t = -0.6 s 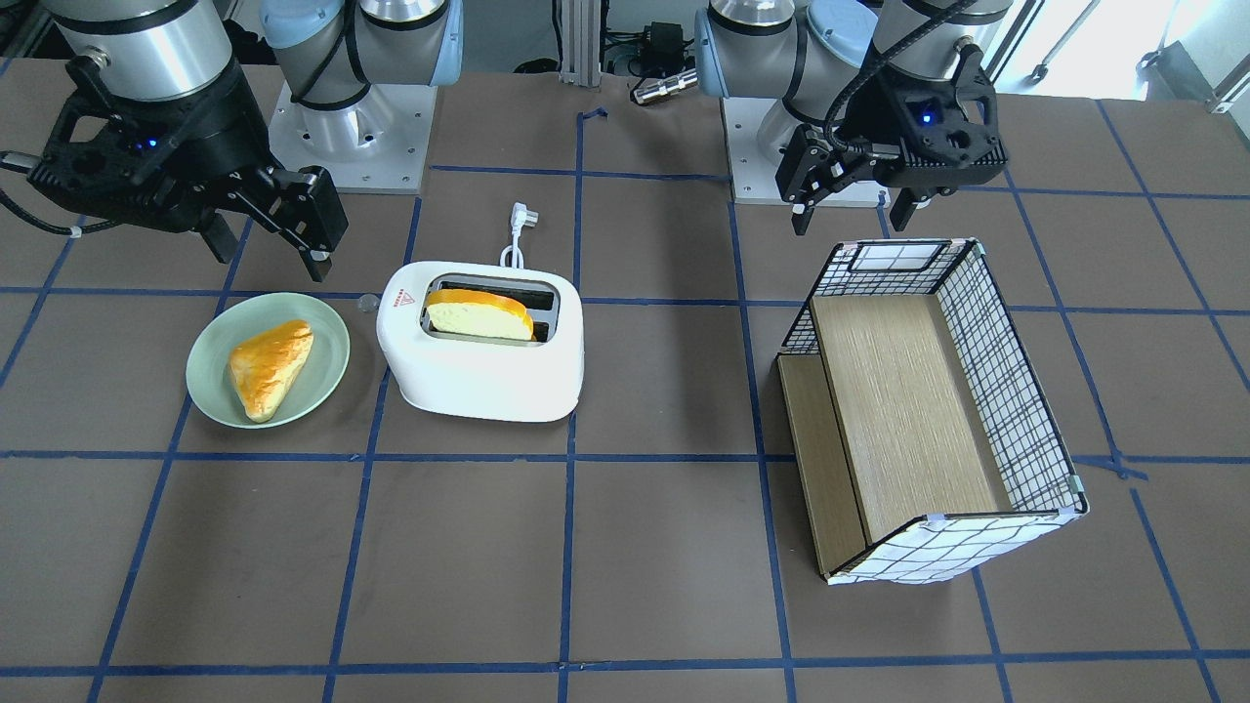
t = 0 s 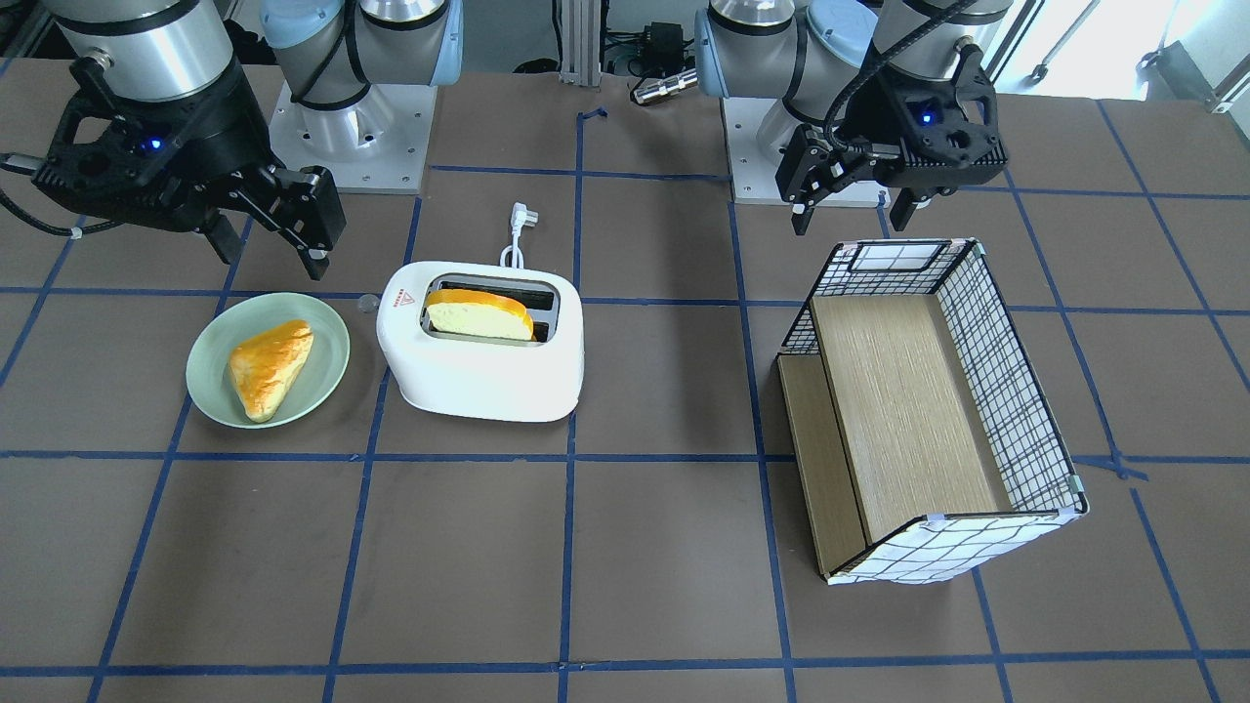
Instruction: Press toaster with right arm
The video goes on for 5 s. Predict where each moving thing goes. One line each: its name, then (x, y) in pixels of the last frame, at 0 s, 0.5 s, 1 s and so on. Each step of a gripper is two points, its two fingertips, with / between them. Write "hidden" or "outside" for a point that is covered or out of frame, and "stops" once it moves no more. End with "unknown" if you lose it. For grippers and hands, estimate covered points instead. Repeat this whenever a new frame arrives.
grey toaster lever: (369, 303) (369, 303) (369, 303) (369, 303) (369, 303) (369, 303) (369, 303) (370, 307) (371, 312) (373, 321) (375, 327)
robot's right gripper: (323, 274)/(240, 258) (328, 263)/(295, 257) (323, 267)/(323, 267) (331, 279)/(331, 279) (358, 288)/(357, 288) (359, 294)/(359, 294) (363, 302)/(363, 302) (367, 308)/(366, 308) (368, 314)/(367, 314) (372, 321)/(371, 322) (375, 328)/(374, 328)

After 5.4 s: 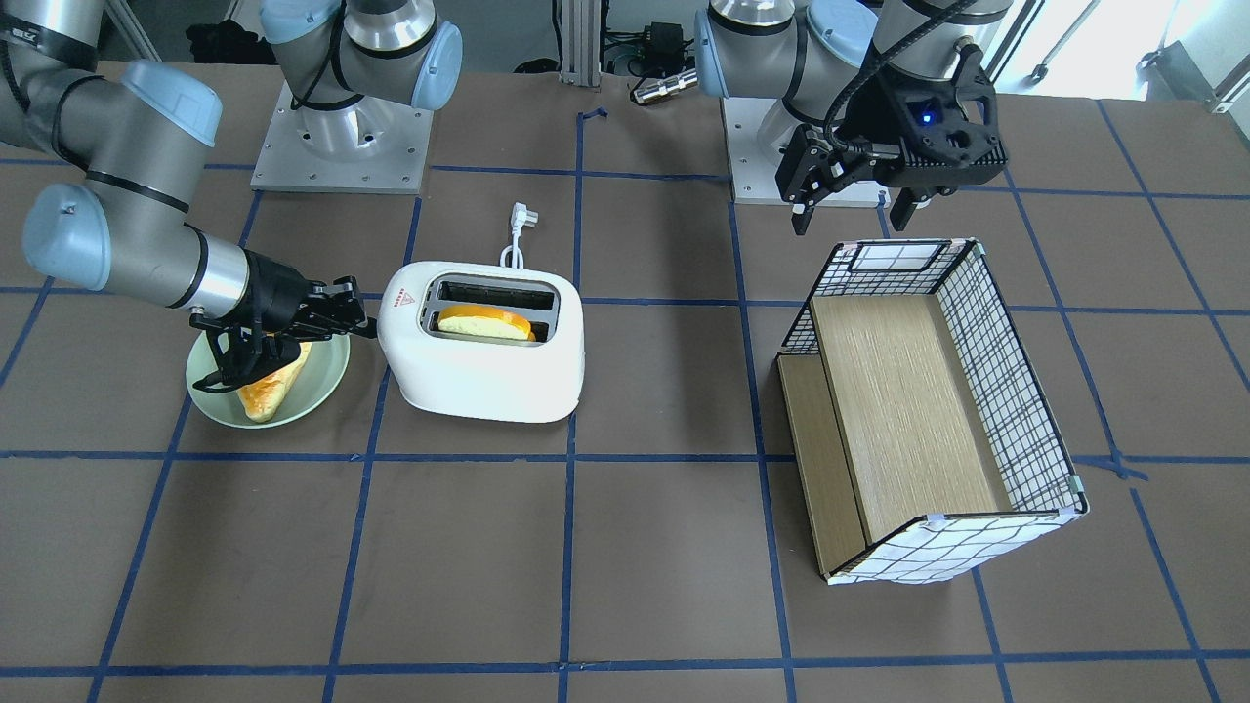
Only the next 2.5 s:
grey toaster lever: (377, 332) (377, 332) (371, 311) stops
robot's right gripper: (377, 331)/(377, 331) (377, 331)/(376, 331) (348, 326)/(348, 326) (270, 314)/(252, 314) (299, 296)/(230, 288) (337, 301)/(242, 287)

